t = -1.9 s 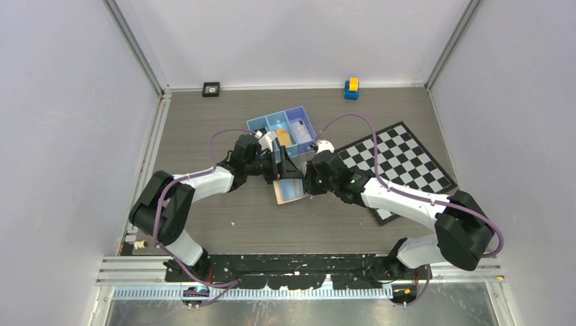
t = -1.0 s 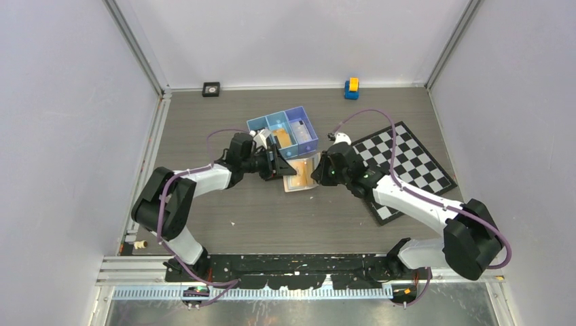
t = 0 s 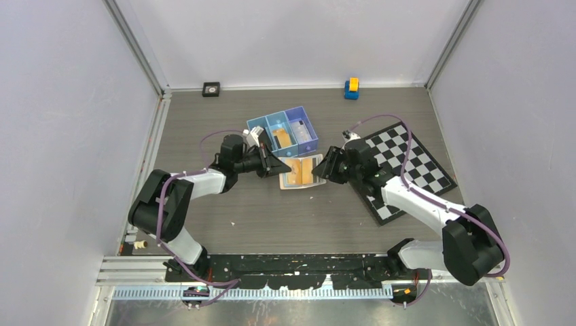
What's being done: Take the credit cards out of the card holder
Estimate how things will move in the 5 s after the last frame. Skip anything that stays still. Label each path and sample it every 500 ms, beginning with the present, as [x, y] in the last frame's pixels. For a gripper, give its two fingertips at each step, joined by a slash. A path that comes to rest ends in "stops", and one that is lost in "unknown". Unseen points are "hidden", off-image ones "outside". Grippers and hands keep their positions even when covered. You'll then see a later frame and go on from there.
card holder with blue sleeves: [302, 171] [302, 171] [303, 169] [307, 170] [306, 170] [303, 169] [295, 167] [286, 166] [272, 164] [261, 162] [256, 162]
orange credit card: [297, 171] [298, 171] [300, 169] [303, 169] [304, 168] [306, 166] [310, 164] [313, 162] [312, 154] [303, 145] [291, 138]
robot's left gripper: [290, 169]/[290, 169] [289, 169]/[290, 168] [295, 165]/[296, 165] [298, 166]/[298, 165] [298, 164]/[298, 163] [294, 163]/[294, 163] [290, 160]/[290, 160] [283, 159]/[283, 159] [269, 160]/[270, 160] [253, 156]/[254, 156] [251, 157]/[252, 157]
robot's right gripper: [313, 171]/[322, 174] [317, 165]/[324, 167] [305, 171]/[309, 172] [307, 166]/[308, 167] [309, 165]/[309, 165] [314, 163]/[314, 163] [318, 160]/[318, 160] [321, 160]/[321, 160] [321, 158]/[321, 158] [305, 135]/[305, 135] [289, 132]/[289, 132]

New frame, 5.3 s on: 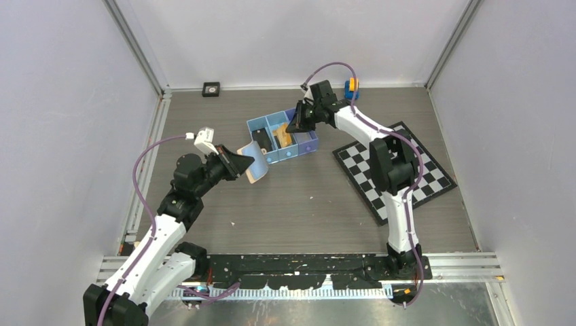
card holder with blue sleeves: [254, 162] [254, 163] [255, 163] [258, 163] [266, 163] [277, 161] [280, 159] [279, 157] [279, 155] [284, 154] [286, 155]
robot's left gripper: [251, 157]/[252, 157] [252, 158]/[253, 158] [252, 159]/[253, 159] [256, 159]/[257, 159] [262, 160]/[262, 160] [273, 156]/[274, 156] stops
robot's right gripper: [287, 132]/[287, 132] [281, 134]/[282, 134] [286, 131]/[293, 132] [302, 137]/[320, 140] [313, 160]/[330, 164] [299, 158]/[310, 162] [307, 147]/[309, 157] [300, 148]/[299, 158] [296, 150]/[295, 159] [310, 146]/[309, 150] [308, 152]/[309, 154]

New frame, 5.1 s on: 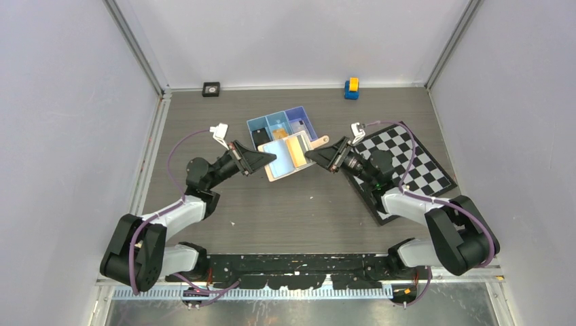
card holder with blue sleeves: [287, 156] [289, 159] [291, 166] [292, 165] [289, 159] [285, 156] [282, 158] [286, 160] [288, 160] [290, 158] [301, 156]
robot's left gripper: [275, 155]/[275, 155] [276, 157]/[276, 157] [259, 158]/[265, 155] [286, 170]/[288, 169] [288, 163]/[290, 162] [286, 159]/[286, 159] [286, 160]/[286, 160] [285, 163]/[285, 163] [285, 162]/[286, 162] [285, 159]/[285, 159] [282, 158]/[282, 158]
robot's right gripper: [306, 153]/[307, 154] [303, 158]/[303, 158] [307, 164]/[308, 164] [301, 165]/[302, 165] [296, 160]/[297, 161] [294, 157]/[295, 157] [292, 159]/[293, 159] [296, 162]/[297, 163] [299, 159]/[300, 160] [298, 158]/[298, 159] [312, 155]/[313, 155]

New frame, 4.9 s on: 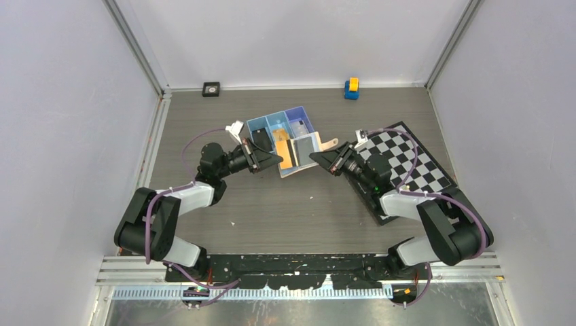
card holder with blue sleeves: [299, 155] [309, 159] [320, 162] [320, 162] [320, 162] [318, 159] [313, 153] [307, 150] [302, 152] [298, 155] [296, 156]
orange card with black stripe: [287, 154] [284, 150] [280, 138] [281, 130] [281, 136] stops
black credit card: [305, 150] [314, 155] [324, 158] [324, 159] [324, 159] [322, 156] [318, 150] [314, 148] [310, 150] [306, 153] [303, 154]
robot's left gripper: [282, 158]/[282, 158] [278, 159]/[278, 159] [277, 141]/[277, 141] [280, 130]/[280, 129] [281, 133]/[282, 131] [273, 132]/[281, 124] [283, 164]/[296, 156] [294, 154]/[299, 151] [291, 153]/[292, 153] stops
robot's right gripper: [310, 155]/[311, 155] [322, 159]/[323, 160] [328, 162]/[329, 163] [329, 161]/[330, 162] [329, 161]/[330, 162] [329, 161]/[330, 162] [323, 154]/[324, 154] [320, 150]/[321, 151] [321, 155]/[324, 156] [318, 156]/[320, 156] [315, 156]/[315, 157]

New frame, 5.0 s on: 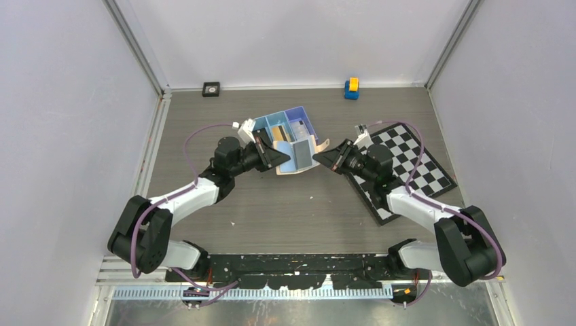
black credit card: [303, 154] [297, 157] [301, 157] [300, 157] [300, 158] hidden hidden hidden [295, 162] [297, 159] [300, 158]
robot's left gripper: [289, 157]/[289, 157] [288, 159]/[289, 159] [288, 158]/[289, 158] [294, 160]/[294, 160] [293, 161]/[297, 160] [289, 161]/[299, 157] [296, 164]/[306, 161] [294, 166]/[301, 164] [291, 160]/[294, 159] stops
robot's right gripper: [314, 157]/[314, 157] [302, 161]/[303, 161] [303, 166]/[308, 167] [300, 168]/[307, 169] [306, 170]/[307, 170] [307, 170]/[308, 170] [307, 171]/[308, 171] [305, 174]/[307, 174] [308, 169]/[309, 169] [310, 168]/[311, 168] [325, 155]/[336, 158]

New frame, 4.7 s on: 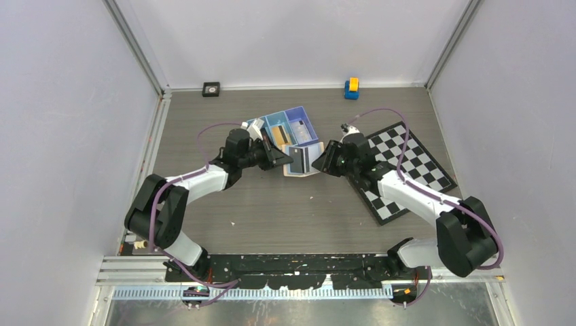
card holder with blue sleeves: [303, 159] [305, 158] [308, 157] [312, 154] [313, 152] [312, 153] [307, 151] [305, 151] [302, 155] [289, 156] [250, 144]
black credit card: [298, 159] [301, 158] [303, 155] [305, 152] [306, 151] [306, 152] [312, 148] [315, 148] [317, 150] [318, 149] [297, 144]
robot's left gripper: [291, 160]/[292, 159] [292, 161]/[293, 160] [298, 155]/[298, 154] [300, 152]/[300, 152] [300, 150]/[300, 149] [299, 152]/[299, 152] [293, 149]/[293, 148] [293, 150]/[293, 150] [291, 153]/[291, 152] [278, 154]/[279, 154] [245, 146]/[247, 146]
robot's right gripper: [314, 164]/[320, 166] [322, 154]/[330, 155] [311, 156]/[315, 159] [310, 151]/[312, 153] [313, 150]/[313, 150] [314, 152]/[314, 152] [320, 148]/[320, 148] [322, 148]/[322, 148] [325, 150]/[325, 150] [326, 149]/[326, 149] [304, 141]/[304, 141]

